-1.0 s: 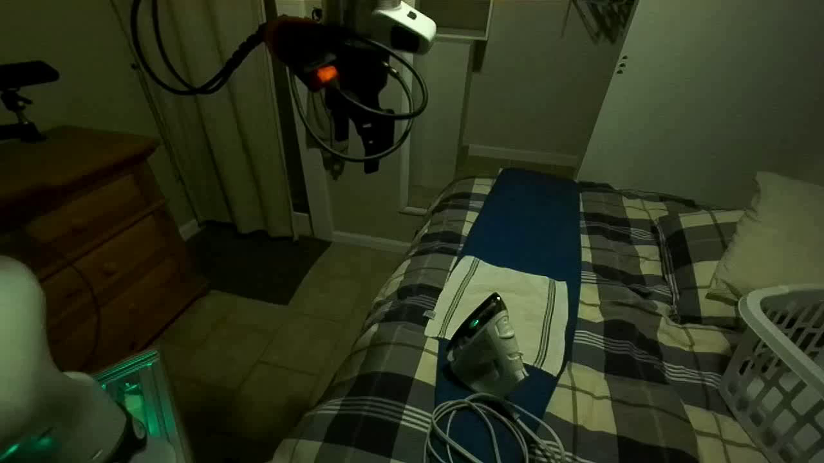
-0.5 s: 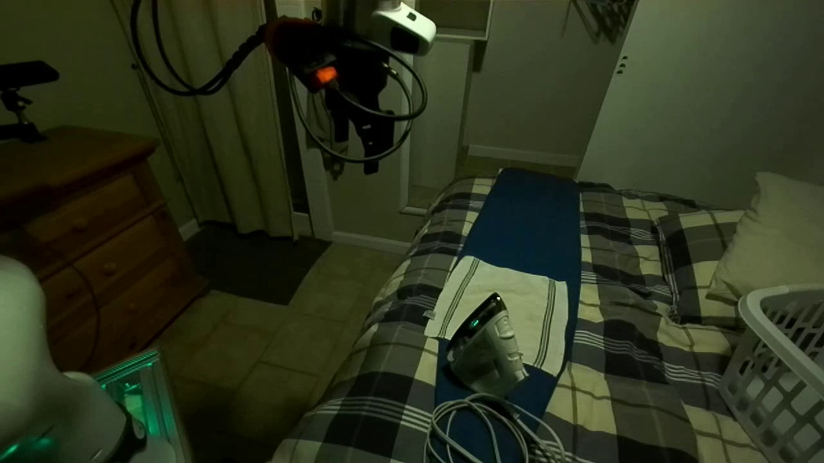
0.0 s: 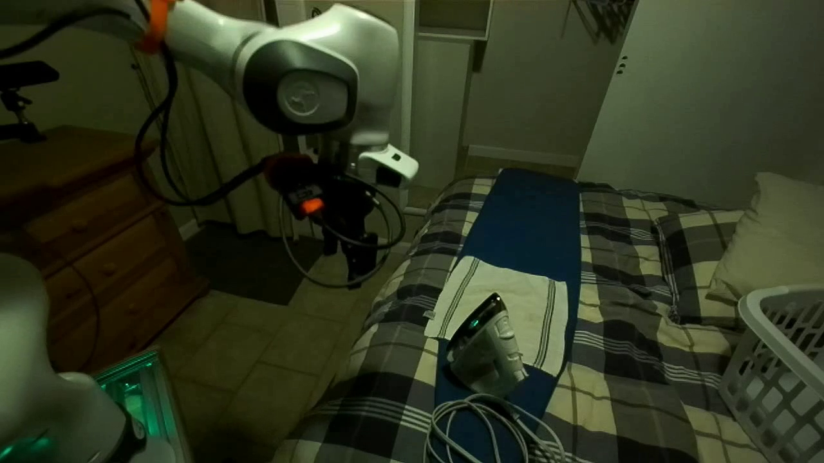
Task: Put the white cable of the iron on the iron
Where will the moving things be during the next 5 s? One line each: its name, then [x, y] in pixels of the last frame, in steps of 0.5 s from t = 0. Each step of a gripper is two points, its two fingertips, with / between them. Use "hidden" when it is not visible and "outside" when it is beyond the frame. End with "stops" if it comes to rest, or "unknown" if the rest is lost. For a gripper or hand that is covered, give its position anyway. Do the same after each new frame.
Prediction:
gripper: [356, 288]/[334, 257] [394, 356]/[360, 330] [404, 370]/[370, 343] [440, 389]/[399, 365] [462, 405]/[422, 379] [470, 409]/[434, 381] [470, 420]/[437, 390] [467, 422]/[444, 400] [463, 416]/[459, 412] [460, 414]/[456, 411] [454, 410]/[450, 406]

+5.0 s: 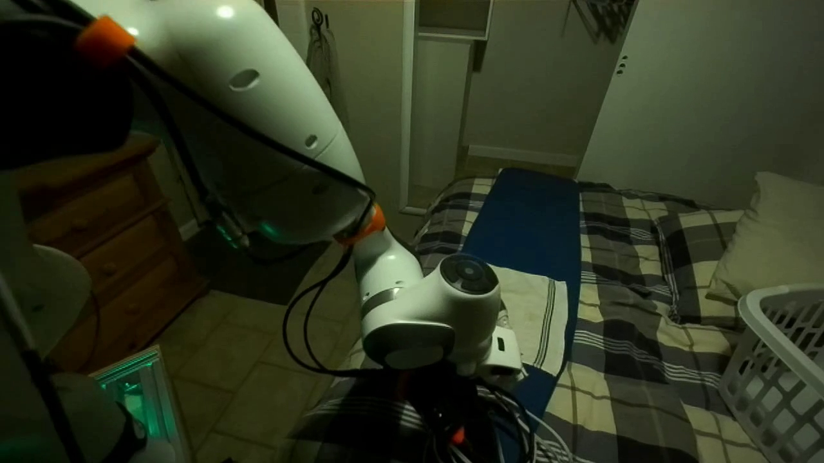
white iron cable: [498, 433] [501, 423] [511, 401] [512, 366] [508, 341] [506, 339] [504, 351] [502, 363] stops
gripper: [454, 410]/[450, 406] [467, 411]/[462, 407] [483, 367]/[478, 363] [487, 317]/[482, 315] [484, 287]/[479, 285] [475, 291]/[470, 290] [476, 302]/[468, 301] [487, 289]/[454, 287] [486, 251]/[439, 251] [478, 221]/[433, 214] [470, 221]/[431, 205]

